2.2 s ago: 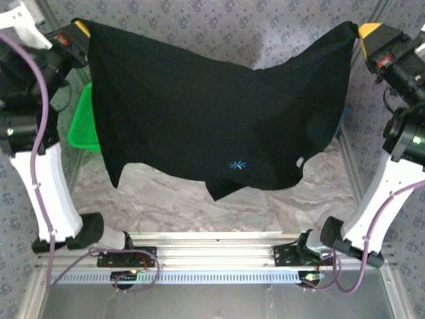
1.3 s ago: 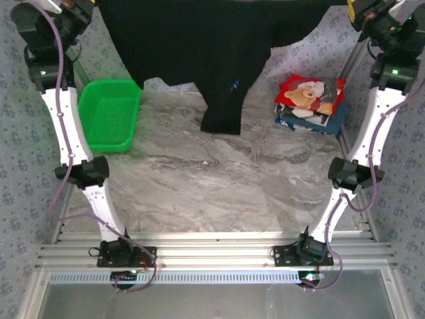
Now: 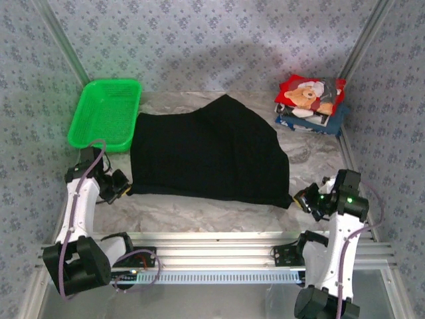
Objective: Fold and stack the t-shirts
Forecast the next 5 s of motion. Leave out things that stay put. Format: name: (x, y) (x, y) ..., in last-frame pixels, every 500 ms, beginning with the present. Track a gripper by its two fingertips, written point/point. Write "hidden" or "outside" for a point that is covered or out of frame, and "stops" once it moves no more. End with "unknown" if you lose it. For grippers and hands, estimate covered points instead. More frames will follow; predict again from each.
robot's left gripper: (127, 190)/(127, 190) (125, 201)/(125, 201) (122, 196)/(122, 196) (120, 187)/(120, 187) (123, 183)/(123, 183) (124, 178)/(129, 174) (126, 169)/(137, 158) (145, 182)/(149, 179) (138, 190)/(140, 187) (137, 196)/(143, 191) (147, 182)/(154, 176)
robot's right gripper: (295, 198)/(295, 199) (312, 204)/(312, 205) (294, 194)/(294, 194) (288, 169)/(288, 169) (283, 158)/(284, 158) (278, 155)/(280, 156) (288, 149)/(300, 155) (280, 177)/(287, 183) (291, 189)/(293, 190) (296, 192)/(302, 195) (272, 168)/(279, 172)

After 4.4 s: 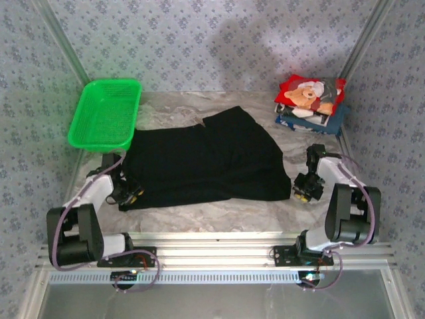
black t-shirt: (208, 163) (208, 163) (209, 167) (211, 175) stops
robot's left gripper: (136, 197)/(140, 193) (145, 181)/(152, 175) (146, 190)/(152, 185) (144, 199)/(153, 191) (163, 171)/(174, 165) (171, 172)/(183, 167) (170, 178)/(182, 173) (170, 181)/(182, 176) (170, 184)/(182, 179) (170, 187)/(182, 182) (185, 177)/(197, 173)
robot's right gripper: (299, 197)/(302, 198) (275, 168)/(282, 173) (281, 178)/(287, 183) (288, 192)/(296, 198) (266, 177)/(277, 182) (249, 177)/(259, 175) (251, 182)/(260, 179) (254, 184)/(256, 183) (250, 173)/(250, 173) (243, 168)/(244, 168) (245, 158)/(255, 155)

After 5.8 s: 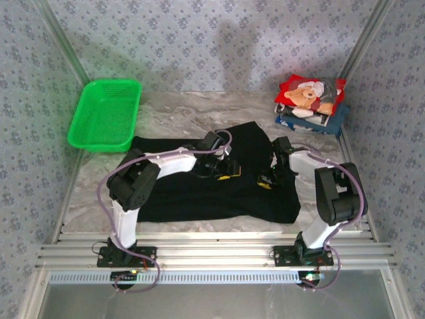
robot's left gripper: (229, 177)/(238, 174) (237, 171)/(246, 168) (248, 170)/(257, 168) (244, 177)/(252, 174) (235, 188)/(243, 185) (238, 183)/(246, 181) (245, 181)/(251, 179) (241, 172)/(242, 172) (229, 158)/(230, 157) (232, 173)/(237, 170) (228, 172)/(234, 170)

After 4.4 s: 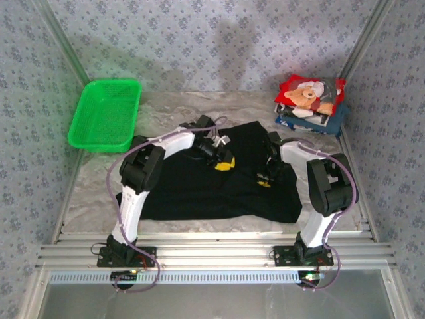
robot's left gripper: (230, 169)/(234, 166) (232, 175)/(238, 173) (229, 168)/(236, 167) (235, 172)/(242, 171) (241, 175)/(243, 174) (245, 189)/(248, 190) (242, 202)/(251, 205) (231, 170)/(241, 172) (229, 182)/(238, 186) (227, 188)/(235, 192) (229, 192)/(234, 195)
robot's right gripper: (262, 184)/(264, 185) (261, 183)/(264, 184) (257, 178)/(265, 182) (262, 166)/(274, 173) (268, 164)/(279, 171) (270, 168)/(281, 175) (272, 173)/(283, 180) (271, 172)/(282, 180) (267, 173)/(278, 180) stops

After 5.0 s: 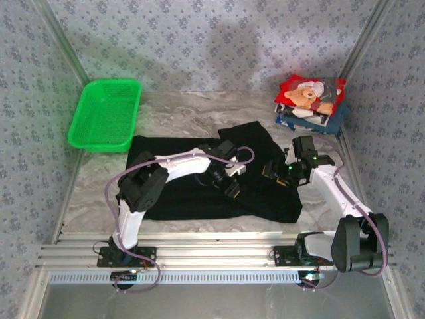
robot's left gripper: (229, 192)/(234, 195) (235, 188)/(235, 188) (233, 168)/(233, 168) (224, 174)/(224, 174) (223, 175)/(223, 175) (225, 172)/(225, 173) (233, 172)/(236, 172) (239, 168)/(244, 167) (222, 164)/(230, 163) (225, 170)/(232, 169) (222, 174)/(230, 172)
robot's right gripper: (265, 174)/(277, 180) (265, 174)/(277, 180) (264, 174)/(276, 180) (261, 170)/(273, 175) (253, 151)/(263, 154) (254, 164)/(263, 167) (260, 178)/(264, 180) stops

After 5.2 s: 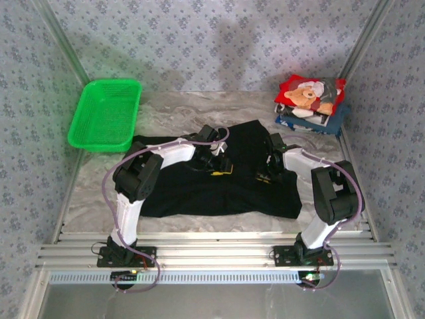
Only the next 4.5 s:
black t-shirt: (213, 173) (213, 173) (213, 173) (213, 173) (214, 172) (213, 171) (212, 171) (212, 172) (211, 180) (212, 186)
robot's left gripper: (222, 173)/(230, 172) (218, 172)/(226, 171) (226, 175)/(233, 174) (224, 171)/(227, 171) (225, 169)/(225, 169) (219, 168)/(220, 168) (212, 162)/(223, 159) (177, 176)/(190, 172) (165, 196)/(177, 191) (165, 147)/(181, 138)
robot's right gripper: (260, 178)/(265, 180) (260, 178)/(265, 180) (260, 178)/(265, 180) (259, 178)/(265, 180) (259, 179)/(264, 180) (260, 179)/(264, 180) (258, 174)/(264, 176) (247, 166)/(255, 169) (248, 188)/(256, 191) (257, 135)/(269, 140)

